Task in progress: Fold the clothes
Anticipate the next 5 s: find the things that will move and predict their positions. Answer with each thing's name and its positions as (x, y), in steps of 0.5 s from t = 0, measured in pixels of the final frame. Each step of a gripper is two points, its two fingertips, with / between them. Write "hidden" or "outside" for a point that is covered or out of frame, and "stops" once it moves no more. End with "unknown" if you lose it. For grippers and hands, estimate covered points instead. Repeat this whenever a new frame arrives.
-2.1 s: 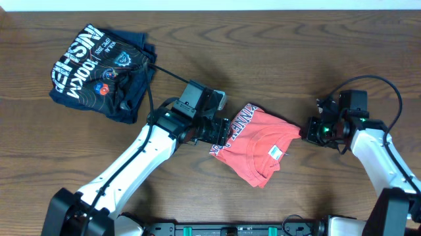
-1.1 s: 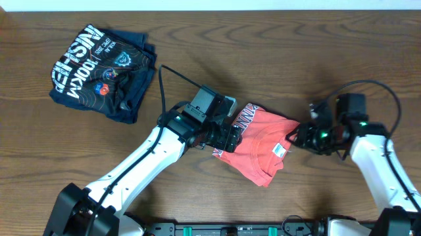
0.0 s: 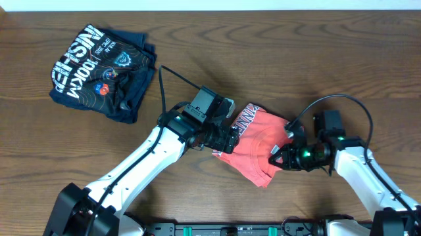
robot's left gripper: (216, 134)/(239, 142) (216, 134)/(239, 142) (217, 130)/(239, 138) (216, 134)/(238, 142) (223, 139)/(245, 146) (218, 145)/(243, 145) (221, 153)/(235, 152) (207, 153)/(220, 150) (212, 128)/(225, 129) (228, 132)/(236, 135) (239, 145)/(243, 146)
robot's right gripper: (269, 161)/(270, 161) (274, 174)/(274, 174) (280, 131)/(284, 132) (281, 141)/(281, 141) (274, 123)/(276, 124) (265, 152)/(265, 152) (265, 152)/(265, 152) (265, 152)/(265, 152) (276, 124)/(276, 124) (286, 130)/(286, 130) (286, 133)/(286, 133)

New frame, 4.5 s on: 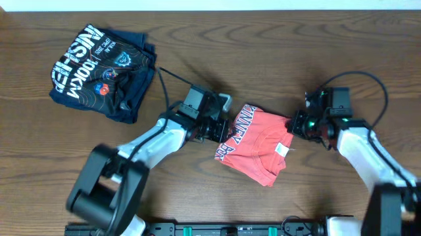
folded red T-shirt with lettering: (255, 144) (259, 145) (267, 147) (274, 138) (287, 133) (289, 132) (289, 134) (279, 138) (268, 142) (266, 144) (264, 142)
robot's left gripper: (228, 131)/(236, 133) (239, 144)/(242, 145) (238, 143)/(248, 147) (233, 127)/(249, 134) (227, 126)/(244, 133) (245, 128)/(259, 141) (258, 125)/(269, 137) (257, 143)/(257, 143) (235, 154)/(236, 154) (234, 153)/(243, 155) (233, 145)/(236, 146)
robot's right gripper: (286, 127)/(286, 127) (286, 133)/(286, 133) (278, 168)/(278, 168) (297, 152)/(297, 152) (310, 121)/(310, 121) (295, 157)/(295, 157) (301, 157)/(301, 157) (304, 156)/(304, 156) (301, 136)/(305, 138) (290, 150)/(290, 150) (291, 145)/(291, 145)

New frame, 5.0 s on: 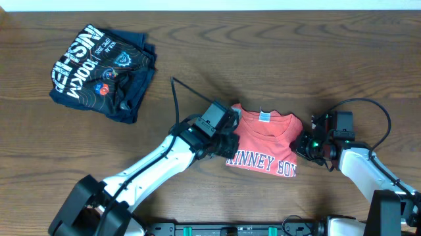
folded red T-shirt with lettering: (264, 142) (264, 142) (259, 139) (259, 140) (259, 140) (259, 140) (259, 140) (259, 140) (258, 137) (256, 133) (255, 131)
robot's left gripper: (235, 143)/(239, 144) (240, 148)/(242, 149) (236, 138)/(240, 139) (237, 139)/(242, 140) (241, 127)/(247, 129) (239, 131)/(243, 132) (232, 128)/(240, 130) (238, 135)/(243, 137) (239, 153)/(240, 153) (224, 111)/(225, 111) (240, 130)/(244, 131)
robot's right gripper: (291, 145)/(291, 145) (290, 145)/(290, 145) (284, 146)/(285, 147) (287, 171)/(287, 171) (293, 135)/(294, 135) (278, 131)/(278, 131) (277, 131)/(277, 131) (267, 123)/(269, 123) (275, 129)/(275, 129) (291, 141)/(291, 141) (279, 100)/(281, 100)

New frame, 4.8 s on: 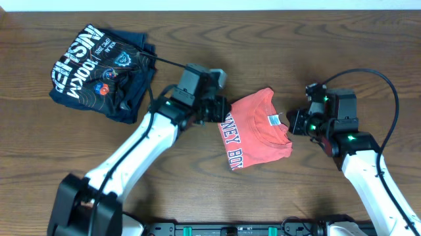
folded red T-shirt with lettering: (255, 130) (257, 133) (260, 137) (268, 144) (269, 146) (267, 147) (267, 147) (269, 149) (271, 155) stops
robot's left gripper: (229, 109)/(233, 110) (240, 152)/(243, 152) (215, 130)/(217, 130) (215, 119)/(221, 119) (243, 148)/(247, 149) (222, 118)/(225, 118) (220, 114)/(225, 114) (239, 150)/(246, 151) (221, 130)/(228, 130) (223, 122)/(232, 122) (243, 160)/(252, 162)
robot's right gripper: (287, 112)/(288, 112) (264, 120)/(265, 120) (280, 147)/(280, 147) (279, 123)/(285, 124) (295, 133)/(295, 133) (296, 154)/(296, 154) (286, 118)/(287, 118) (281, 127)/(281, 127) (293, 149)/(293, 149) (293, 127)/(297, 128) (290, 129)/(290, 129)

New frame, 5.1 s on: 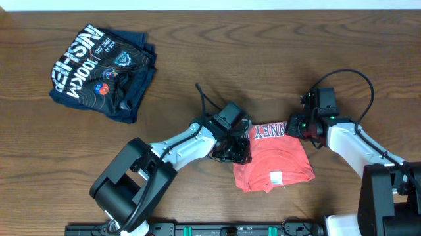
folded red T-shirt with lettering: (272, 156) (241, 144) (241, 144) (239, 144) (241, 144) (241, 144) (241, 144) (241, 144) (242, 142) (244, 141) (245, 140)
robot's left gripper: (242, 159)/(250, 160) (215, 137)/(224, 136) (220, 139)/(230, 139) (233, 156)/(243, 159) (256, 164)/(268, 172) (260, 166)/(273, 176) (254, 167)/(269, 171) (265, 170)/(265, 170) (261, 169)/(266, 170) (266, 160)/(276, 161) (272, 162)/(274, 162)
robot's right gripper: (290, 127)/(290, 127) (283, 126)/(287, 127) (273, 148)/(273, 148) (274, 135)/(280, 136) (274, 126)/(279, 127) (270, 125)/(277, 128) (269, 127)/(275, 129) (271, 130)/(271, 130) (274, 123)/(274, 123) stops

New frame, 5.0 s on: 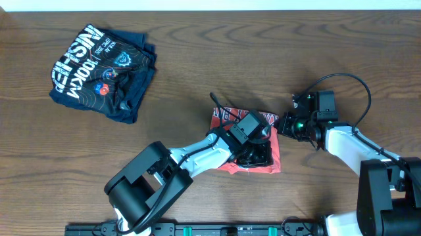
folded red T-shirt with lettering: (245, 140) (249, 138) (254, 135) (256, 136) (257, 139) (258, 139) (258, 140) (266, 139) (270, 139) (275, 140) (276, 140)
robot's left gripper: (272, 162)/(274, 162) (274, 165)/(275, 165) (275, 159)/(286, 159) (282, 162)/(284, 161) (280, 166)/(280, 166) (278, 166)/(278, 166) (254, 149)/(263, 151) (219, 137)/(231, 138) (240, 158)/(244, 159) (230, 142)/(248, 145) (223, 130)/(245, 128)
robot's right gripper: (275, 124)/(275, 124) (281, 116)/(281, 116) (284, 119)/(284, 119) (283, 119)/(283, 119) (286, 111)/(286, 111) (289, 104)/(292, 105) (280, 134)/(280, 134) (294, 125)/(294, 125) (292, 151)/(292, 151) (298, 145)/(298, 145) (297, 134)/(297, 134)

